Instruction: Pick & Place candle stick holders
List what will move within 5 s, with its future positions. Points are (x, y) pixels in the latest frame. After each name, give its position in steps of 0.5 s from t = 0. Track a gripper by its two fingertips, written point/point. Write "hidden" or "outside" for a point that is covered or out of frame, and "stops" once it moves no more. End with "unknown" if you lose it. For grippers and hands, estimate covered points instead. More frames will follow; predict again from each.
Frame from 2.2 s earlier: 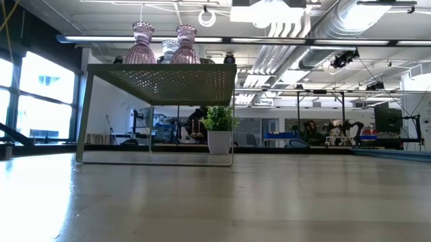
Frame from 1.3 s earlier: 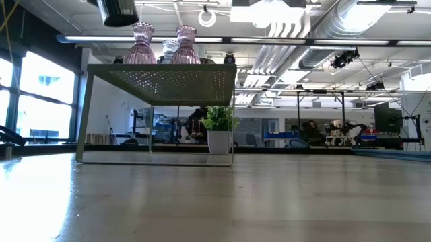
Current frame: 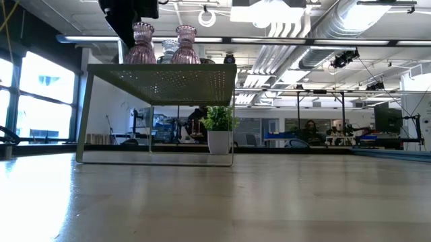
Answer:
green ribbed glass candle holder: (134, 51) (144, 54) (150, 54) (152, 53) (154, 53) (153, 52) (151, 52) (152, 54) (153, 55) stops
clear ribbed glass candle holder: (170, 58) (173, 58) (177, 58) (180, 58) (183, 58) stops
robot's left gripper: (142, 62)/(136, 52) (150, 66)/(146, 57) (152, 65)/(148, 56) (157, 63)/(154, 52) (156, 64)/(153, 52) (156, 63)/(153, 52) (153, 64)/(145, 52) (154, 63)/(145, 50) (156, 62)/(148, 49) (161, 42)/(158, 27) (156, 25)/(155, 3)

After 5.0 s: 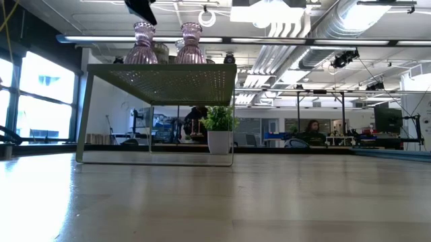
robot's left gripper: (156, 25)/(155, 3) outside outside outside outside outside outside outside outside outside outside
robot's right gripper: outside outside outside outside outside outside outside outside (378, 25)/(378, 25) (355, 26)/(355, 26) (336, 29)/(336, 29)

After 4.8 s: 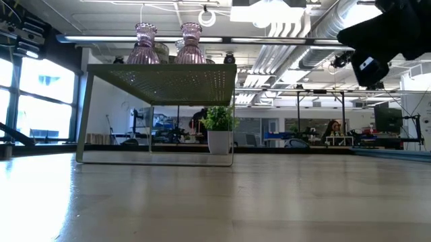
robot's left gripper: outside outside outside outside (65, 26)/(65, 26) (87, 37)/(87, 37) (105, 48)/(105, 48) (109, 55)/(109, 55) (112, 65)/(112, 65) stops
robot's right gripper: (338, 36)/(338, 36) (346, 37)/(346, 37) (346, 25)/(346, 25) (348, 26)/(348, 26) (343, 34)/(343, 34) (339, 42)/(339, 42) (337, 46)/(337, 47) stops

